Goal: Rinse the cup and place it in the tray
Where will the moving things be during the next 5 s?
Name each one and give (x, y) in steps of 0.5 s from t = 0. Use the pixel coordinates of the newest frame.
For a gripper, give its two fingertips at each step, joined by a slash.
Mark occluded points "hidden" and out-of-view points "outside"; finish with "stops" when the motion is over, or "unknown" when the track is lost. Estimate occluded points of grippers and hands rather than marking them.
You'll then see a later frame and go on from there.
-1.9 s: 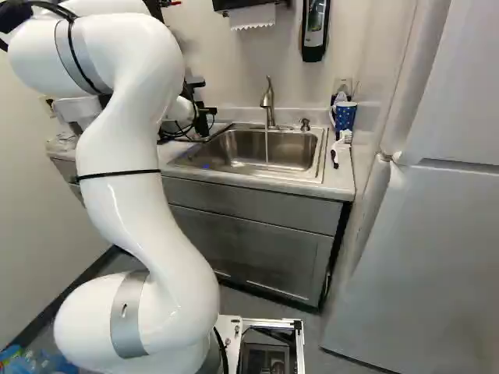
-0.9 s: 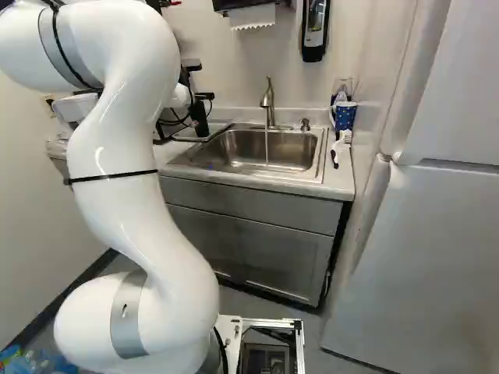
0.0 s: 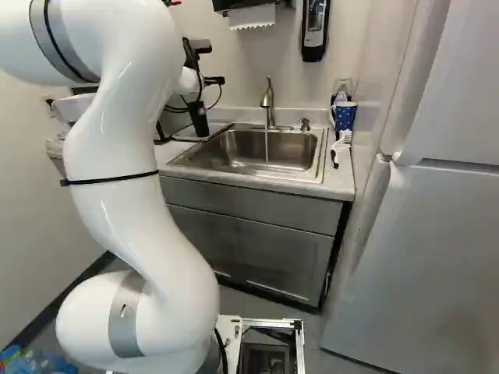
black two-finger gripper: (196, 81)/(225, 80) (206, 72)/(234, 72) (217, 71)/(245, 70) (228, 69)/(256, 68) (235, 68)/(263, 68) (239, 69)/(266, 69) (243, 70)/(270, 70) (245, 71)/(271, 72) (244, 73)/(271, 74) stops

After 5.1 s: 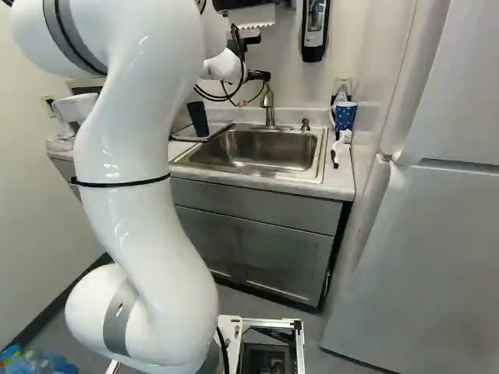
black two-finger gripper: (242, 76)/(271, 76) (240, 70)/(271, 71) (242, 70)/(274, 71) (243, 81)/(276, 80) (244, 92)/(279, 90) (242, 102)/(279, 102) (239, 115)/(276, 116) (237, 124)/(274, 125) stops

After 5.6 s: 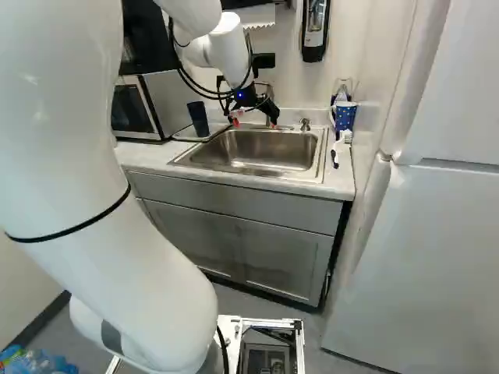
metal faucet handle: (267, 86) (270, 86) (274, 83) (273, 83) (261, 83) (256, 82) stops
black two-finger gripper: (236, 125)/(274, 127) (236, 125)/(274, 127) (236, 125)/(274, 127) (236, 125)/(274, 127) (236, 125)/(274, 127) (236, 125)/(274, 127) (236, 125)/(274, 127) (236, 125)/(274, 127) (235, 130)/(272, 132) (233, 135)/(270, 137) (231, 142)/(267, 143)

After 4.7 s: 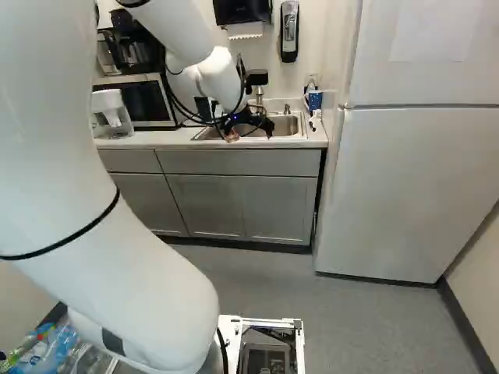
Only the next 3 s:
black two-finger gripper: (232, 136)/(269, 139) (230, 146)/(266, 146) (225, 156)/(262, 156) (221, 164)/(258, 165) (217, 173)/(253, 174) (214, 178)/(250, 179) (213, 180)/(249, 181)

